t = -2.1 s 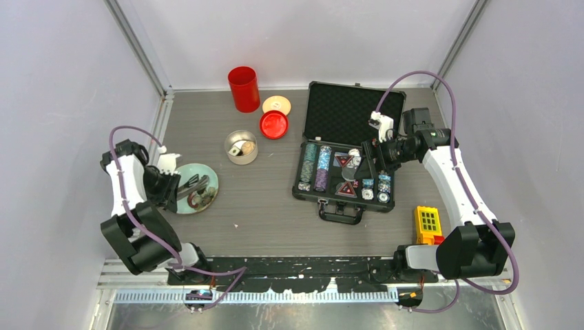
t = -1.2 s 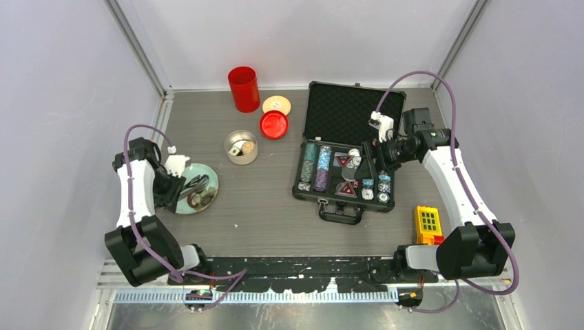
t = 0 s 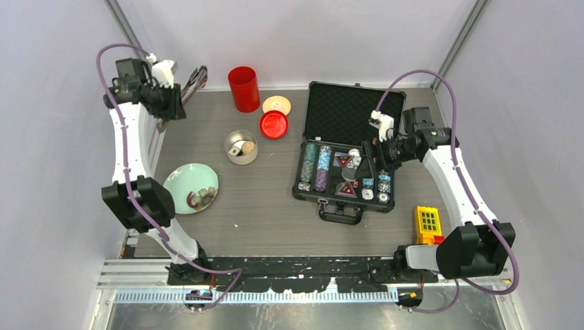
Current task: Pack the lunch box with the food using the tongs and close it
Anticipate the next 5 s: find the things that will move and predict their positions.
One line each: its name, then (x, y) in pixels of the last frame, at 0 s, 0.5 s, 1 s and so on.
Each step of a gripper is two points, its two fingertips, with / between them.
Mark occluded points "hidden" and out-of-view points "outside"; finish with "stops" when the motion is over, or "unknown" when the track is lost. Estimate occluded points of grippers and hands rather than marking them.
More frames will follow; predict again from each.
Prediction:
metal tongs: (182, 98) (217, 80) (222, 84) (221, 86) (212, 93) (180, 129) (173, 170) (170, 193) (166, 204) stops
dark brown food piece: (202, 77) (233, 61) hidden hidden hidden hidden hidden hidden hidden hidden hidden
robot's left gripper: (179, 114)/(186, 115) (212, 96)/(218, 97) (216, 99)/(222, 100) (213, 99)/(224, 100) (206, 101)/(217, 103) (173, 149)/(184, 150) (161, 194)/(172, 195) (158, 213)/(167, 214) (154, 222)/(162, 224) (148, 219)/(158, 221) (153, 218)/(163, 220)

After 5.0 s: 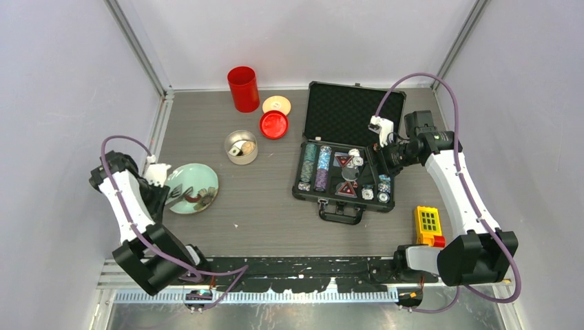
metal tongs: (164, 205) (173, 202) (174, 196) (174, 183) (178, 144) (195, 84) (220, 76) (224, 79) (219, 87) (184, 117) (173, 148)
curved reddish octopus tentacle: (193, 198) (196, 198) (196, 195) (197, 180) (202, 134) (215, 68) (237, 66) hidden hidden hidden hidden
robot's left gripper: (151, 219)/(161, 221) (160, 214)/(169, 217) (161, 214)/(168, 216) (164, 198)/(171, 199) (174, 160)/(180, 160) (194, 97)/(200, 97) (219, 90)/(225, 91) (217, 92)/(228, 93) (212, 101)/(225, 102) (175, 132)/(188, 132) (162, 164)/(176, 165)

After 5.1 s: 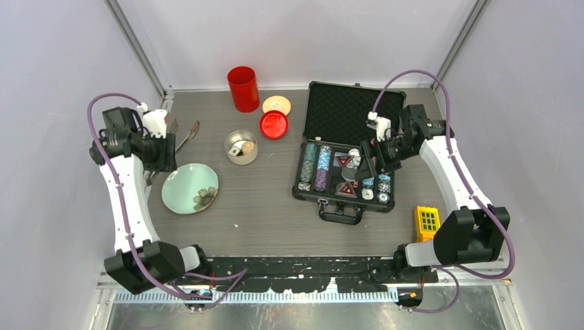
metal tongs: (172, 151) (183, 170) (185, 170) (179, 178) (176, 185) (176, 191) (178, 194) stops
robot's left gripper: (161, 165)/(176, 166) (173, 182)/(186, 185) (175, 183)/(187, 186) (163, 193)/(175, 198) (164, 204)/(175, 209) (162, 208)/(175, 213) (164, 210)/(178, 216) (164, 211)/(180, 218) (160, 207)/(181, 218) (144, 180)/(170, 190) (192, 155)/(214, 168)
robot's right gripper: (356, 178)/(373, 173) (362, 183)/(380, 178) (363, 181)/(382, 176) (362, 188)/(380, 181) (360, 191)/(377, 183) (360, 190)/(377, 183) (359, 188)/(377, 181) (359, 187)/(377, 180) (359, 186)/(377, 179) (359, 180)/(377, 172) (353, 168)/(371, 162)

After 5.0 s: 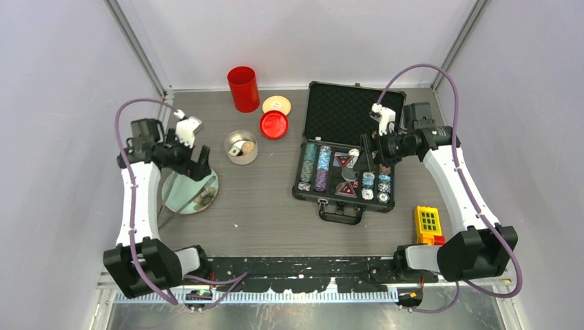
round red lid: (274, 125) (274, 125) (274, 125) (275, 126) (276, 129) (277, 127) (289, 153) (292, 181) (294, 191) (299, 185) (305, 138)
robot's left gripper: (189, 159)/(210, 171) (238, 118)/(257, 127) (250, 114)/(265, 119) (260, 123)/(264, 124) (264, 125)/(265, 125) (263, 118)/(264, 118) (277, 147)/(277, 147) (283, 173)/(284, 174) (287, 181)/(287, 182) (280, 166)/(294, 179) (235, 118)/(255, 125)
robot's right gripper: (354, 169)/(372, 162) (353, 165)/(372, 159) (354, 165)/(373, 159) (354, 165)/(372, 159) (350, 157)/(369, 150) (344, 160)/(357, 137) (328, 189)/(322, 164) (320, 201)/(310, 180) (314, 206)/(309, 197) (314, 208)/(314, 207) (307, 152)/(307, 152)

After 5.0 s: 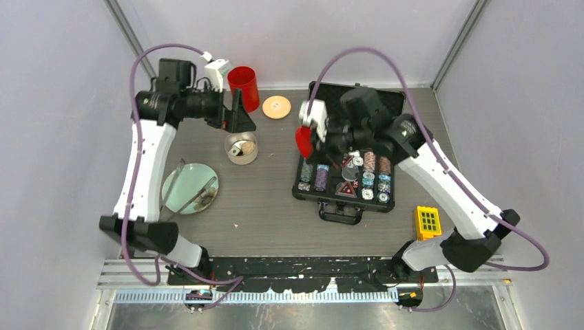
round red lid: (306, 142) (304, 96) (285, 94) (273, 98) (270, 98) (269, 97) (256, 82) (235, 77) (230, 80) (238, 75) (240, 74)
robot's left gripper: (237, 119)/(257, 126) (230, 99)/(249, 101) (245, 83)/(253, 85) (259, 91)/(264, 93) (261, 94)/(264, 96) (261, 92)/(261, 92) (247, 81)/(248, 81) (222, 73)/(223, 73) (222, 79)/(223, 79) (231, 72)/(233, 72) (235, 66)/(236, 66)
robot's right gripper: (308, 160)/(308, 160) (299, 92)/(299, 93) (295, 69)/(295, 69) (279, 86)/(278, 86) (276, 86)/(276, 87) (277, 83)/(275, 86) (286, 88)/(279, 109) (300, 124)/(308, 131) (340, 147)/(355, 142) (346, 150)/(361, 146) (346, 150)/(362, 146)

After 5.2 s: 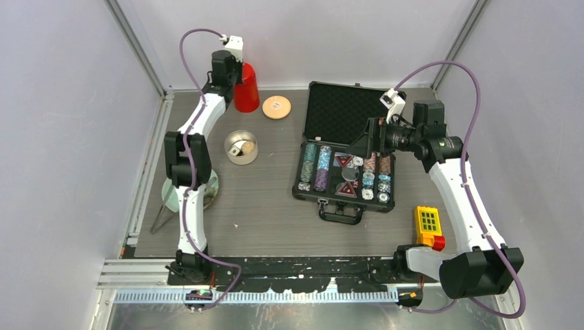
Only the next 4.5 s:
round red lid: (241, 74) (241, 74) (242, 76) (242, 77) (242, 78) (245, 85) (251, 95) (267, 116) (270, 143) (270, 162)
red cylindrical lunch box: (244, 89) (244, 89) (244, 89) (244, 89) (244, 92) (247, 99) (252, 109) (267, 129) (271, 156) (271, 175)
robot's left gripper: (236, 69)/(237, 69) (235, 70)/(237, 70) (237, 72)/(239, 72) (238, 73)/(239, 74) (237, 75)/(239, 75) (236, 80)/(238, 80) (246, 93)/(249, 93) (264, 111)/(267, 112) (265, 145)/(268, 147) (264, 168)/(269, 172)

